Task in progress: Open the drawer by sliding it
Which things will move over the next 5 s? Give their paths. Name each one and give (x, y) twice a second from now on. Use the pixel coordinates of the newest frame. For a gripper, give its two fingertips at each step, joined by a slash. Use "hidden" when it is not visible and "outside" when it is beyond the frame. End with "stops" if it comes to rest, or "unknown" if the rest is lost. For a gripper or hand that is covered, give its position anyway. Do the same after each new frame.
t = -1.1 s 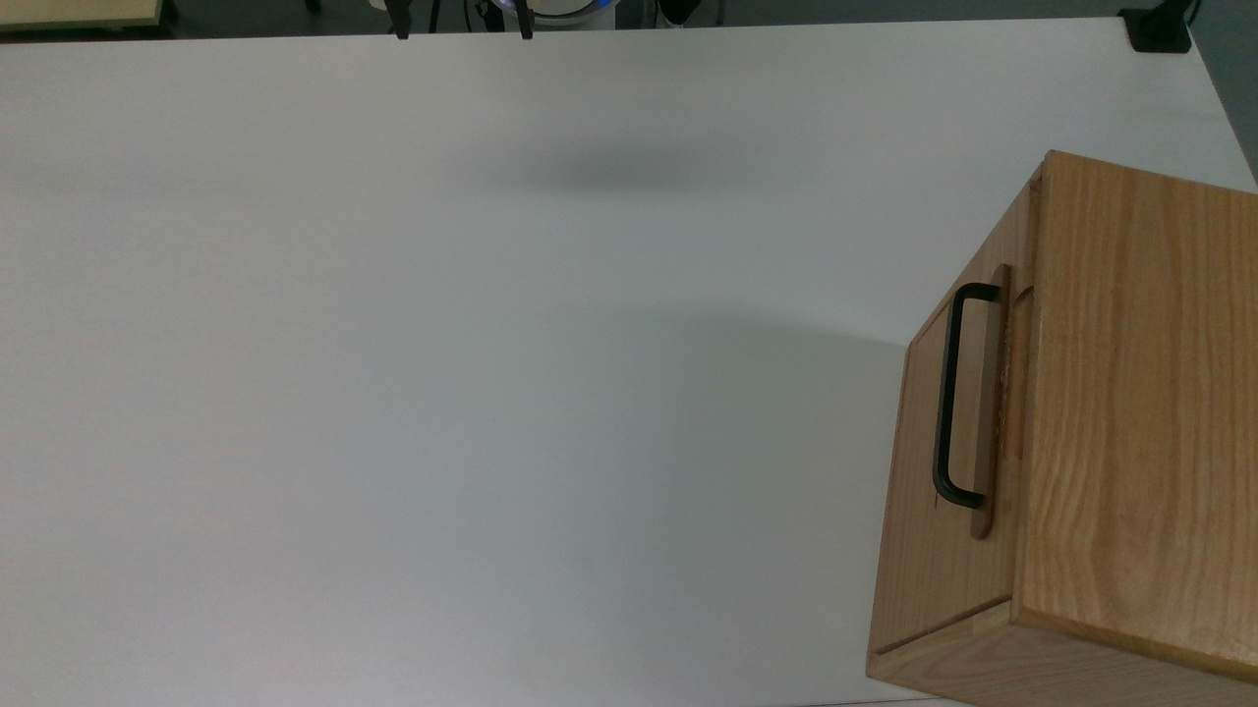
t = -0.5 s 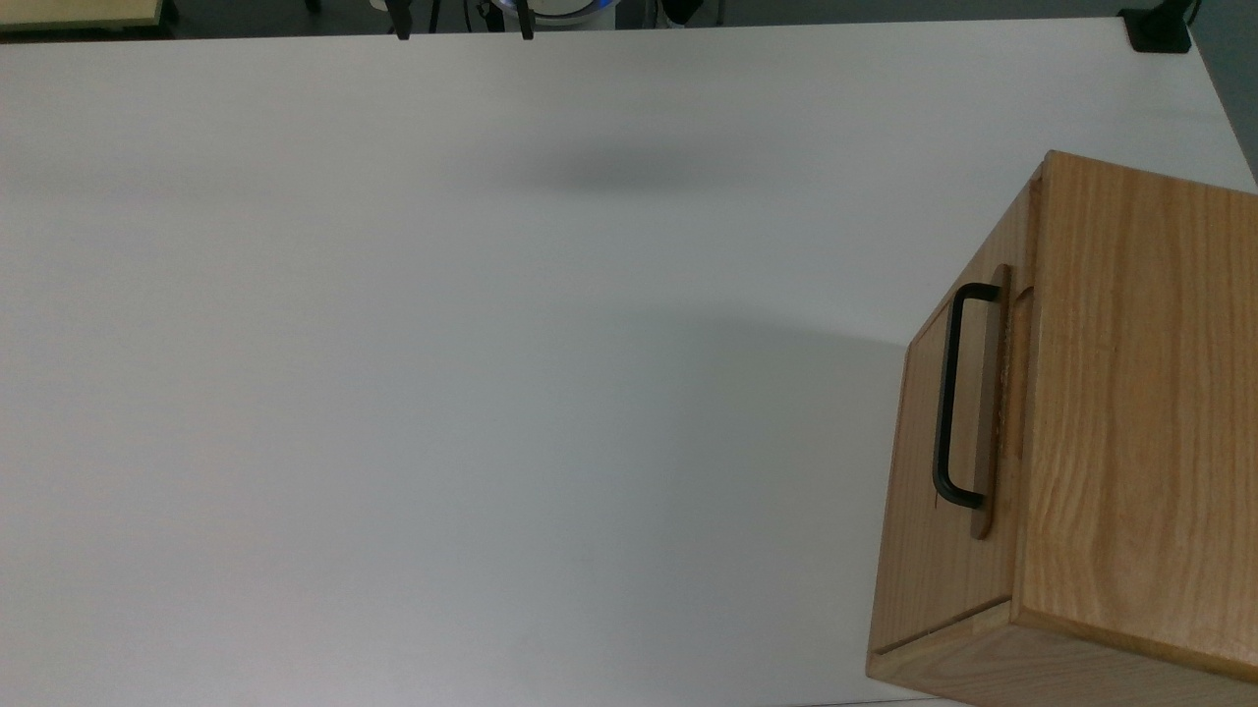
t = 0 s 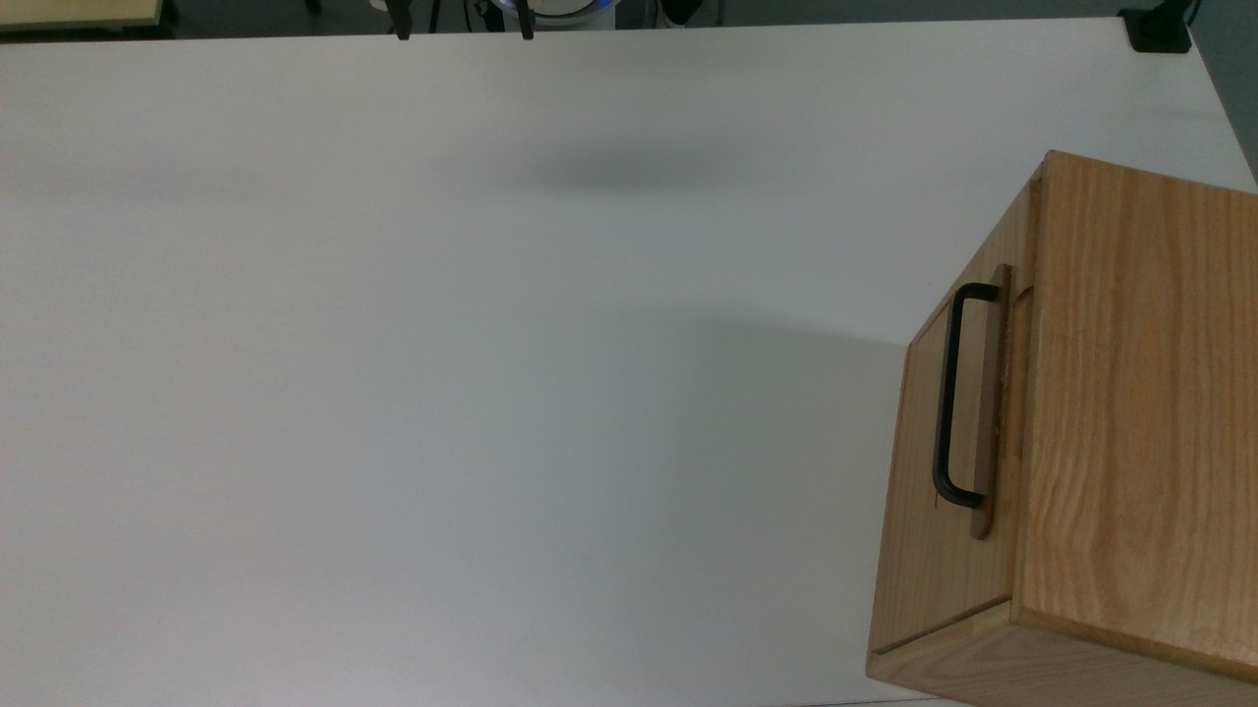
wooden drawer with black handle: (1168, 440) (1168, 440) (1168, 440) (1168, 440) (1168, 440) (1168, 440) (1168, 440) (1158, 437) (1143, 436) (1104, 431) (1009, 417)
gripper: (415, 37)/(527, 38) (412, 76)/(524, 65) (542, 191)/(655, 188) (721, 300)/(837, 292) (823, 350)/(926, 340) (892, 345)/(989, 328) (874, 378)/(961, 367) (897, 383)/(971, 373) (927, 382)/(945, 380) (885, 384)/(903, 382) (770, 362)/(787, 360)

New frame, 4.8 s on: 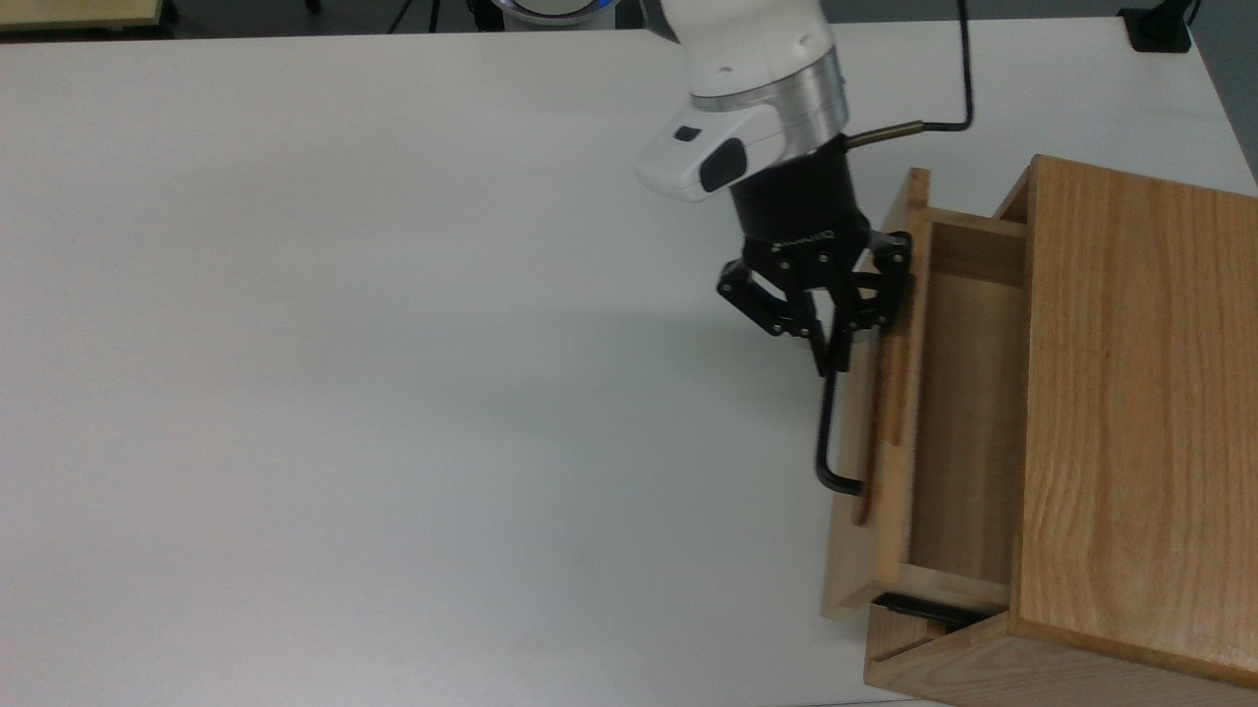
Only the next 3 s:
wooden drawer with black handle: (1057, 424) (948, 407) (883, 401) (840, 397) stops
gripper: (832, 374)/(850, 372) (711, 351)/(728, 348) (657, 346)/(674, 343) (605, 351)/(623, 348) (527, 330)/(633, 316) (427, 165)/(545, 154) outside

